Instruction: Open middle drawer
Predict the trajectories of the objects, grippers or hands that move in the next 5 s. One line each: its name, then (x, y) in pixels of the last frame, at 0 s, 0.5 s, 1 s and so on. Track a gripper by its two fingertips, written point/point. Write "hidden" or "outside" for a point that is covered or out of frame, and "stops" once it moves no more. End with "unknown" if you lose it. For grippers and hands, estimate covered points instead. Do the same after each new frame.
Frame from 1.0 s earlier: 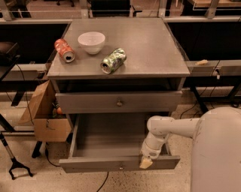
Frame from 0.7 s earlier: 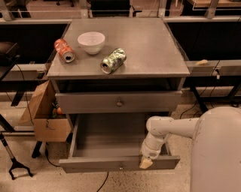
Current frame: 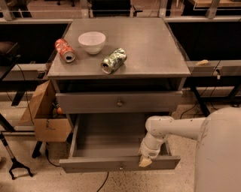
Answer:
robot gripper: (142, 166)/(140, 157) (142, 166)/(140, 157) (142, 166)/(140, 157) (143, 171)/(139, 155) (144, 180)/(137, 149) (146, 184)/(138, 148) (148, 190)/(140, 151) (145, 182)/(140, 155) (142, 172)/(139, 157) (142, 167)/(139, 158) (142, 166)/(140, 157)

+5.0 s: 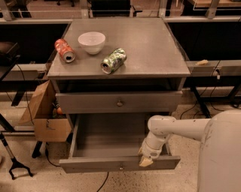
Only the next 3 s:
robot gripper: (142, 166)/(140, 157) (142, 166)/(140, 157) (142, 166)/(140, 157) (142, 166)/(140, 157) (142, 166)/(140, 157) (142, 169)/(139, 155) (143, 173)/(139, 154)

